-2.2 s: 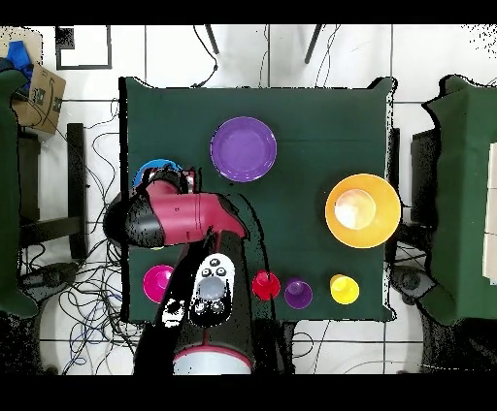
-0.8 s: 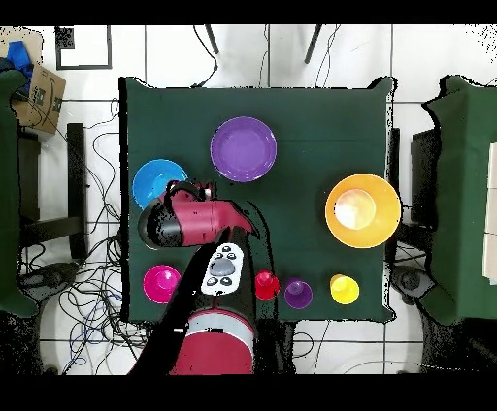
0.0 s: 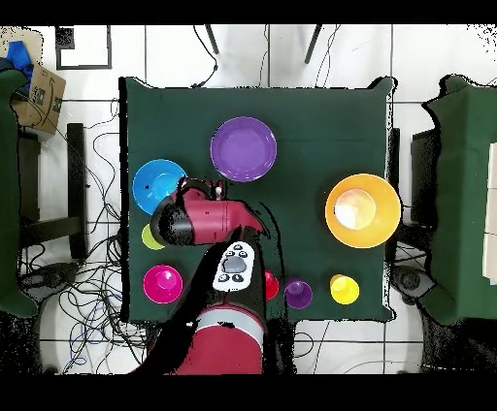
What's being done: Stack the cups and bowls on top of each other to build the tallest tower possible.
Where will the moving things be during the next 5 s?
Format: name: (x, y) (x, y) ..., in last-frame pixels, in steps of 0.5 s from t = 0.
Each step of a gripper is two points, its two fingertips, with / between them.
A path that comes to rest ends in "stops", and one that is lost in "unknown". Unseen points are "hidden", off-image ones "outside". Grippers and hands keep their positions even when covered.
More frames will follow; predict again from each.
gripper: (204, 175)/(219, 177) (208, 175)/(223, 177) (210, 176)/(225, 179) (218, 174)/(232, 177) (219, 175)/(233, 177) (202, 172)/(217, 175) (180, 175)/(196, 179) (173, 177)/(189, 180) (170, 191)/(185, 194) (167, 190)/(181, 192) (167, 189)/(181, 189)

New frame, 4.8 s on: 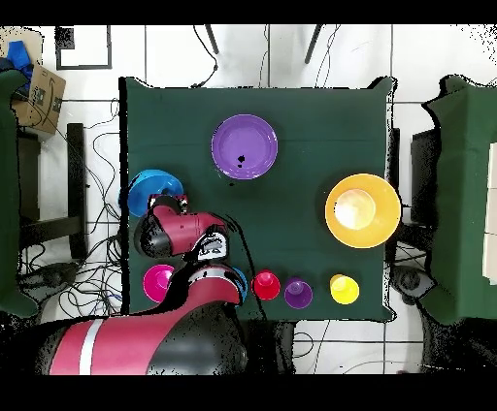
large blue bowl: (155, 195) (155, 195) (155, 195) (160, 190) (161, 186) (160, 183) (161, 182) stops
gripper: (167, 189)/(181, 190) (167, 189)/(181, 189) (167, 188)/(181, 189) (170, 188)/(184, 190) (176, 190)/(190, 192) (178, 192)/(192, 194) (183, 191)/(198, 194) (191, 188)/(191, 188) (184, 187)/(196, 189) (181, 185)/(196, 187) (178, 177)/(194, 179)

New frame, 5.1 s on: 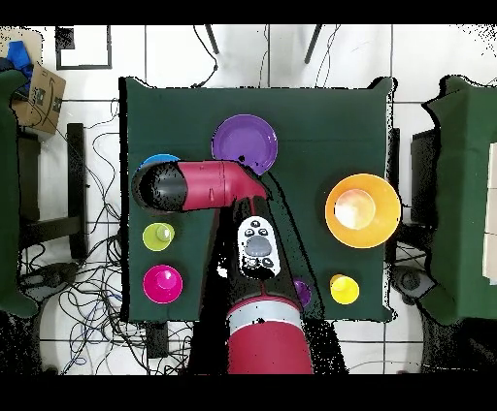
large blue bowl: (164, 182) (164, 182) (164, 182) (164, 182) (164, 182) (164, 182) (164, 182) (166, 182) (168, 184) (165, 198) (158, 188)
gripper: (177, 174)/(194, 176) (184, 160)/(184, 160) (187, 150)/(187, 150) (188, 143)/(202, 146) (193, 149)/(208, 153) (193, 161)/(208, 164) (187, 186)/(202, 188) (186, 195)/(200, 196) (184, 197)/(198, 198) (179, 195)/(191, 195) (176, 187)/(184, 187)

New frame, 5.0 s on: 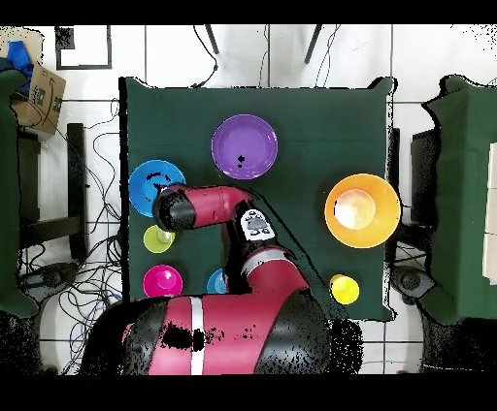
large blue bowl: (158, 188) (148, 185) (153, 180) (162, 174) (174, 158) (184, 147) (203, 136) (222, 116) (232, 103) (232, 109) (232, 113)
gripper: (176, 187)/(183, 187) (173, 181)/(174, 181) (178, 180)/(178, 180) (190, 175)/(190, 175) (206, 161)/(206, 161) (216, 153)/(216, 153) (237, 146)/(237, 146) (256, 131)/(256, 131) (262, 117)/(262, 117) (260, 125)/(260, 125) (257, 128)/(257, 128)

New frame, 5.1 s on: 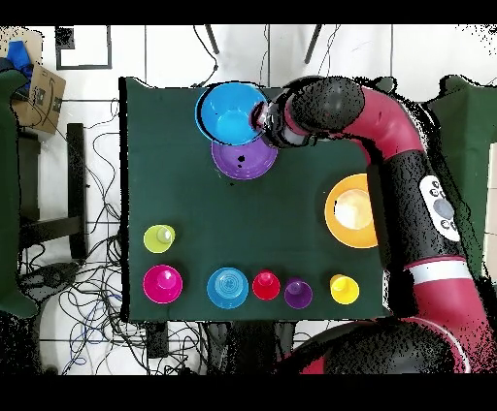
large blue bowl: (232, 114) (241, 118) (253, 123) (250, 147) stops
gripper: (258, 128)/(258, 128) (267, 131)/(267, 131) (280, 132)/(280, 132) (275, 125)/(288, 133) (275, 123)/(289, 131) (274, 124)/(288, 131) (286, 131)/(300, 138) (299, 142)/(313, 147) (305, 179)/(320, 181) (307, 208)/(323, 208) (313, 210)/(330, 211)

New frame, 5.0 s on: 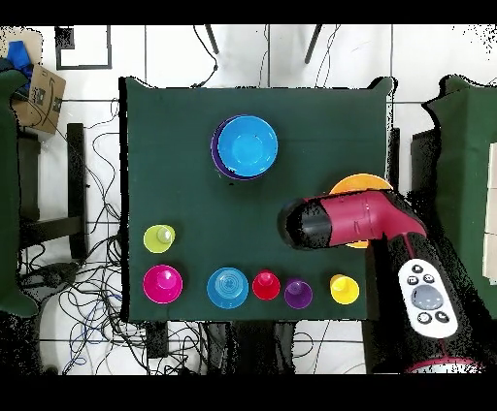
gripper: (313, 210)/(330, 211) (337, 204)/(353, 206) (349, 216)/(363, 219) (349, 219)/(363, 221) (363, 212)/(378, 216) (373, 206)/(389, 212) (355, 200)/(370, 205) (339, 199)/(353, 204) (332, 201)/(347, 205) (335, 197)/(350, 203) (337, 193)/(352, 199)

